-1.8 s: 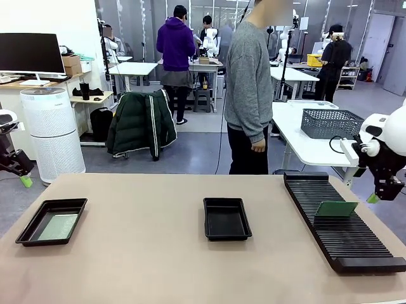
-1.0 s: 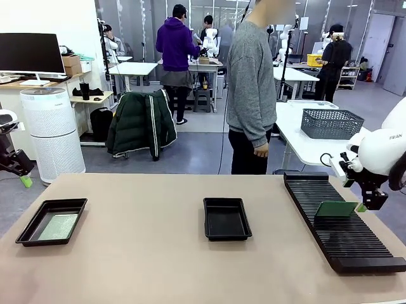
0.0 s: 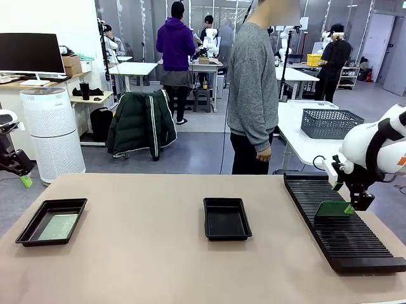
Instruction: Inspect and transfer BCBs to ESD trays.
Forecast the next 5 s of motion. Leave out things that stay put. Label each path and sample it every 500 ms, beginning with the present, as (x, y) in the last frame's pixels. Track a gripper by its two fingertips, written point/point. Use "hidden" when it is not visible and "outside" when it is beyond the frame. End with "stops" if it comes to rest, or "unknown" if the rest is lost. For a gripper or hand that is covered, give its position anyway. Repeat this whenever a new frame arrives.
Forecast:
green circuit board: (336, 209) (336, 209) (336, 208) (335, 207) (335, 207) (333, 206) (335, 205) (350, 194) (372, 175) (388, 149) (396, 136)
robot's right gripper: (335, 191)/(347, 212) (338, 203)/(340, 206) (337, 203)/(338, 205) (339, 205)/(339, 205) (339, 205)/(339, 205) (337, 203)/(338, 204) (338, 202)/(339, 203) (353, 191)/(353, 191) (375, 172)/(375, 172) (391, 146)/(392, 146) (400, 131)/(400, 132)

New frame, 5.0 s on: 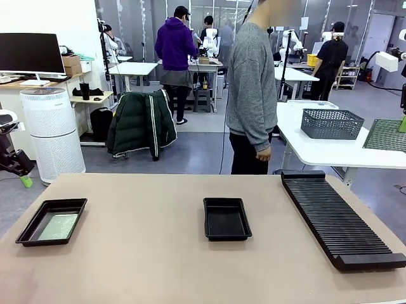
green circuit board: (396, 136) (396, 136) (396, 136) (383, 141) (336, 152) (286, 160) (261, 172) (241, 184) (222, 197) (218, 207) (219, 210)
robot's right gripper: (400, 131)/(400, 132) (400, 132)/(401, 132) (400, 132)/(401, 132) (386, 138)/(386, 138) (338, 148)/(338, 148) (288, 157)/(287, 157) (248, 170)/(247, 170) (227, 186)/(226, 186) (221, 195)/(221, 195) (221, 204)/(220, 204) (221, 207)/(220, 207)

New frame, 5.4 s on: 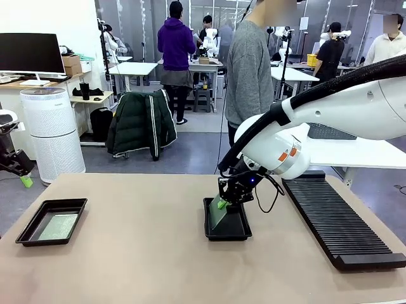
green circuit board: (218, 210) (218, 210) (218, 213) (220, 218) (223, 223) stops
robot's right gripper: (220, 207)/(220, 207) (220, 207)/(220, 207) (221, 209)/(220, 209) (226, 214)/(217, 210) (236, 214)/(219, 207) (244, 210)/(219, 203) (251, 205)/(224, 200) (261, 195)/(232, 192) (264, 192)/(235, 189) stops

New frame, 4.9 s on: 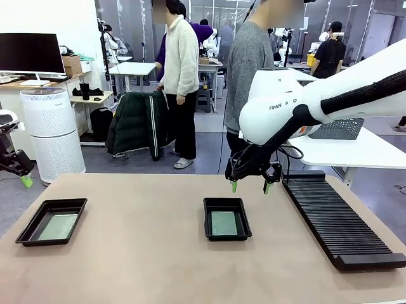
robot's left gripper: (28, 187)/outside (28, 187)/outside (32, 182)/(0, 188) (72, 172)/(37, 178) (123, 171)/(89, 174) (160, 172)/(128, 174) (189, 183)/(158, 185) (203, 189)/(173, 189) (217, 194)/(188, 194) (219, 203)/(192, 203) (222, 209)/(196, 208)
robot's right gripper: (264, 192)/(235, 190) (264, 192)/(235, 190) (267, 192)/(238, 187) (280, 197)/(254, 187) (289, 203)/(266, 190) (292, 204)/(273, 190) stops

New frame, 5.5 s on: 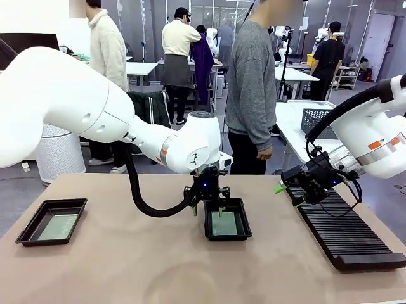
green circuit board: (224, 224) (224, 224) (224, 224) (225, 224) (225, 225) (222, 224) (208, 223) (180, 225) (147, 224) (125, 222) (118, 221)
black plastic tray: (226, 219) (226, 219) (226, 219) (228, 220) (227, 220) (224, 220) (208, 219) (177, 219) (142, 219) (121, 217) (114, 217)
robot's left gripper: (220, 213)/(198, 213) (217, 215)/(203, 215) (211, 216)/(207, 216) (210, 217)/(209, 217) (209, 216)/(209, 216) (209, 216)/(209, 216) (191, 213)/(190, 213) (160, 213)/(159, 213) (125, 216)/(125, 216) (103, 213)/(102, 213) (93, 213)/(92, 214)

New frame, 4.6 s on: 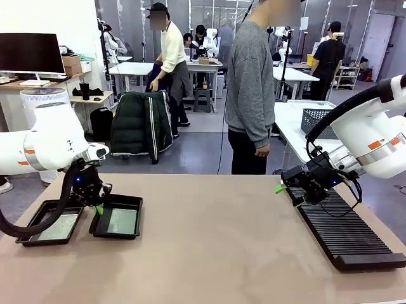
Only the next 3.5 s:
black plastic tray: (117, 217) (113, 217) (109, 217) stops
robot's left gripper: (100, 213)/(99, 213) (93, 213)/(92, 214) (99, 210)/(80, 214) (101, 208)/(75, 212) (103, 201)/(75, 205) (101, 190)/(72, 193) (101, 186)/(71, 187) (100, 186)/(71, 188)

